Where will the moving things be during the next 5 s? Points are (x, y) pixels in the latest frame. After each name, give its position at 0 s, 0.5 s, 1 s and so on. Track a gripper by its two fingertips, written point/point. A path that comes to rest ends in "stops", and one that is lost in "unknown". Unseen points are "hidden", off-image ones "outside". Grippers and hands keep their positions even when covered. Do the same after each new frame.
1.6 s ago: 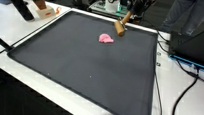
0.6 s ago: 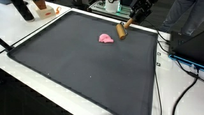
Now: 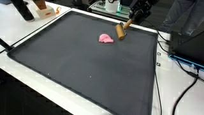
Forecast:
wooden roller: (123, 29) (119, 27) (116, 25) (113, 23) (114, 18) (115, 14) (116, 10) (116, 11) (116, 16) (113, 25) (110, 30)
gripper: (129, 19)/(133, 23) (126, 18)/(131, 22) (122, 16)/(127, 20) (115, 9)/(122, 13) (113, 3)/(121, 5) outside outside outside (115, 5)/(122, 2) (111, 18)/(116, 14) (108, 24)/(113, 20)

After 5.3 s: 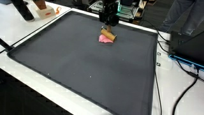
wooden roller: (109, 32) (109, 33) (109, 34) (108, 34) (107, 35) (105, 35) (103, 36) (102, 37) (100, 38) (100, 37) (100, 36)
pink dough: (106, 39) (106, 39) (106, 39) (105, 39) (105, 39) (104, 40) (103, 40) (102, 40) stops
gripper: (107, 26)/(111, 23) (105, 28)/(110, 25) (105, 29)/(109, 26) (104, 29)/(108, 26) (102, 29)/(107, 26) (101, 29)/(106, 27) (99, 29)/(105, 27) (96, 29)/(102, 28) (95, 30)/(101, 29) (96, 29)/(101, 27) (95, 27)/(100, 24)

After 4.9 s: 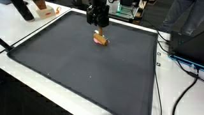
wooden roller: (100, 36) (100, 35) (100, 35) (100, 34) (96, 31) (92, 27) (90, 21) (91, 17) (90, 14) (88, 17) (86, 19)
gripper: (95, 27)/(100, 25) (94, 26)/(99, 24) (94, 26)/(99, 23) (93, 25)/(99, 22) (90, 20)/(95, 17) (86, 15)/(92, 13) (82, 2)/(89, 1) outside outside (78, 3)/(86, 0) (73, 7)/(79, 2)

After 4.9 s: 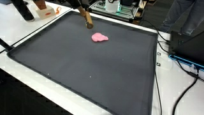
wooden roller: (87, 18) (84, 20) (82, 23) (81, 25) (82, 26) (82, 27) (82, 28) (84, 26) (88, 22) (94, 20) (95, 19)
gripper: (74, 6)/(81, 1) (72, 12)/(77, 6) (69, 16)/(74, 10) (70, 18)/(74, 13) (70, 20)/(75, 15) (71, 21)/(75, 15) (70, 21)/(76, 16) (70, 17)/(77, 12) (76, 9)/(84, 5) (85, 6)/(92, 2) (86, 5)/(94, 2)

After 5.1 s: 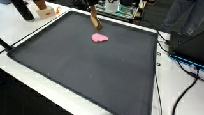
wooden roller: (95, 19) (98, 23) (106, 25) (110, 26) (110, 28) (110, 29) (110, 31) (108, 31) (104, 31) (100, 30) (98, 26)
gripper: (86, 5)/(94, 2) (90, 9)/(97, 7) (104, 12)/(110, 11) (110, 13)/(116, 13) (111, 14)/(117, 15) (111, 16)/(117, 17) (110, 18)/(117, 19) (108, 19)/(114, 20) (103, 18)/(110, 19) (97, 16)/(105, 17) (93, 10)/(101, 10)

